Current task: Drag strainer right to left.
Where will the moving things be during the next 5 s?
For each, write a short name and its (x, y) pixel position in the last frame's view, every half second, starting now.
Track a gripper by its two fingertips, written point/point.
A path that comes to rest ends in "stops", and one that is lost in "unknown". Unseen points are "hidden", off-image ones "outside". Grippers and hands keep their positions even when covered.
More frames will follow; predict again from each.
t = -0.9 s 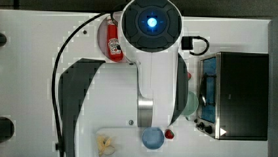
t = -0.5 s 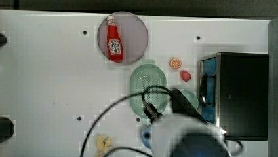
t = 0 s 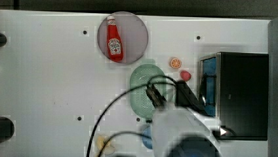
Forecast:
green oval strainer: (148, 92) (148, 92) (148, 91) (147, 91) (145, 90) (135, 89) (122, 89) (109, 89) (99, 91) (86, 92) (72, 92)
gripper: (172, 121)/(155, 96) (153, 116)/(145, 97) (140, 98)/(136, 80) (137, 105)/(134, 88) (135, 101)/(134, 84) (123, 99)/(121, 82) (109, 102)/(108, 85) (98, 99)/(97, 82) (86, 104)/(86, 87) (72, 98)/(73, 80) (57, 100)/(57, 83)

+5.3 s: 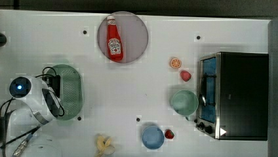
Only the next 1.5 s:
green oval strainer: (65, 92) (58, 92) stops
gripper: (54, 102)/(55, 85) (45, 101)/(47, 83) (52, 104)/(54, 86) (61, 98)/(57, 78)

